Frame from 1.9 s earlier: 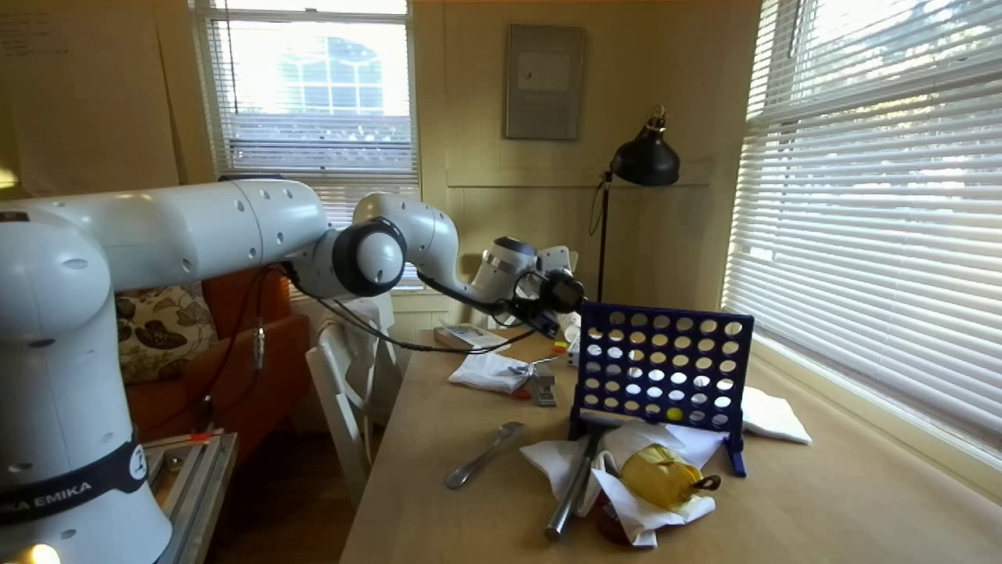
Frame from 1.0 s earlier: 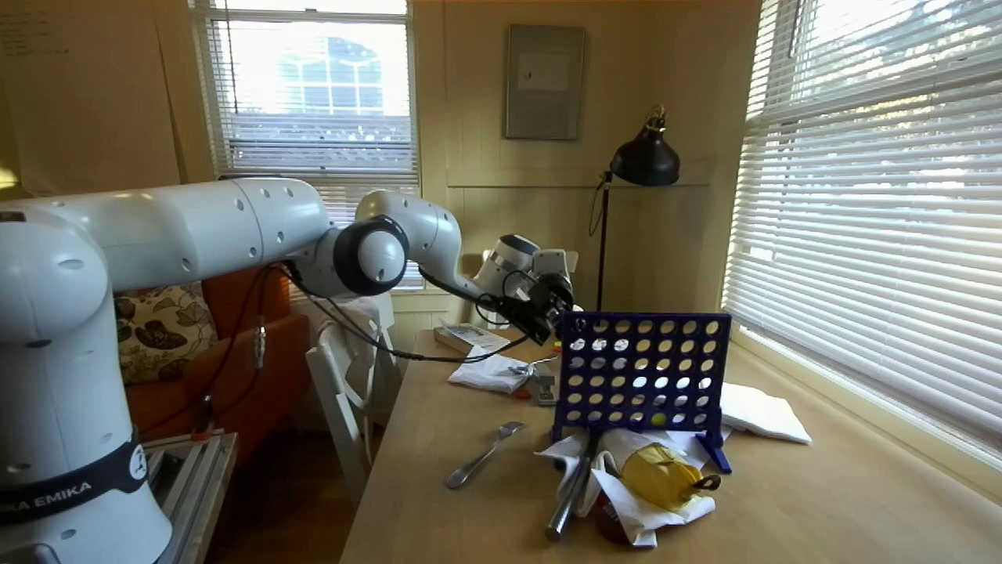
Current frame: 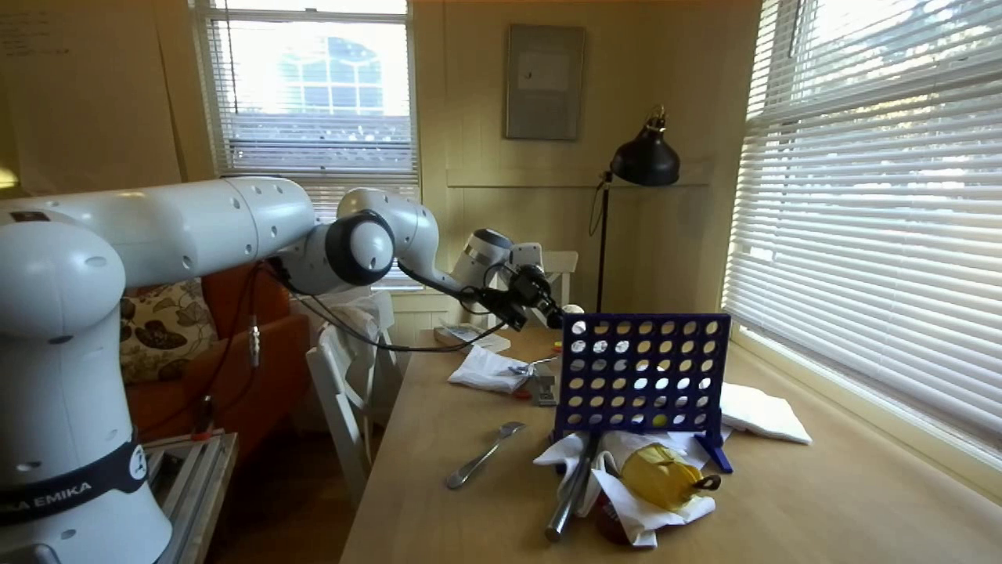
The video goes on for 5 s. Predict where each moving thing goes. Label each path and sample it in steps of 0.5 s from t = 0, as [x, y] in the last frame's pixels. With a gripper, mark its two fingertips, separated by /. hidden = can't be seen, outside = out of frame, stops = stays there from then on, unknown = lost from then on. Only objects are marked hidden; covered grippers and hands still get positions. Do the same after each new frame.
black game disc: [556, 320] [564, 293] [572, 270] [577, 273] [581, 277] [586, 280] [587, 284] [592, 289] [603, 294] [593, 292] [587, 293]
gripper: [552, 313]/[564, 322] [543, 257]/[559, 266] [553, 253]/[569, 262] [554, 265]/[571, 275] [554, 267]/[572, 274] [563, 270]/[582, 275] [559, 273]/[578, 278] [569, 280]/[588, 285] [586, 285]/[605, 289] [570, 281]/[588, 285] [565, 286]/[583, 290]

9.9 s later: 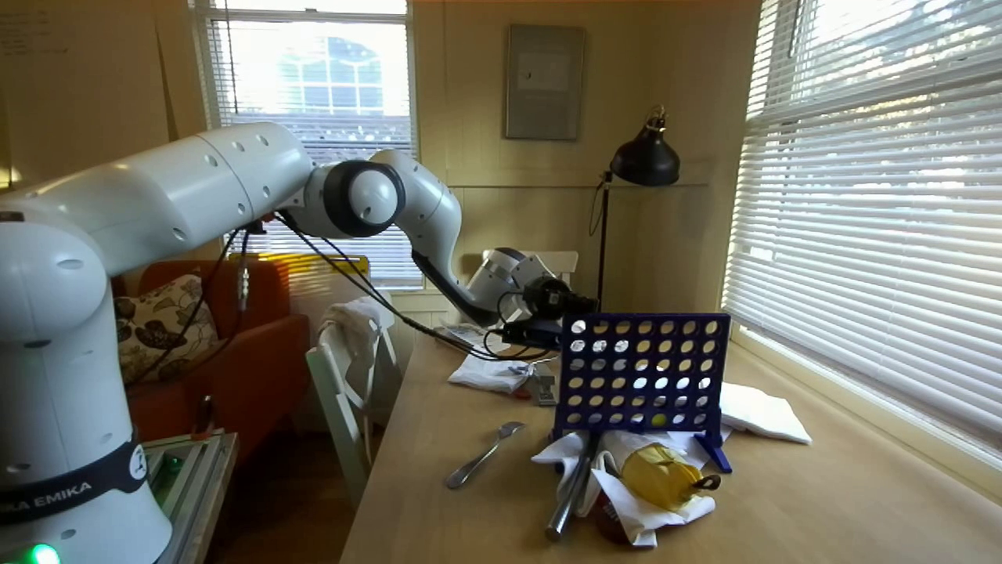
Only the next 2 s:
black game disc: [593, 307] [586, 322] [542, 409] stops
gripper: [568, 299]/[591, 303] [551, 294]/[600, 302] [540, 279]/[591, 285] [538, 262]/[588, 266] [556, 263]/[599, 274]

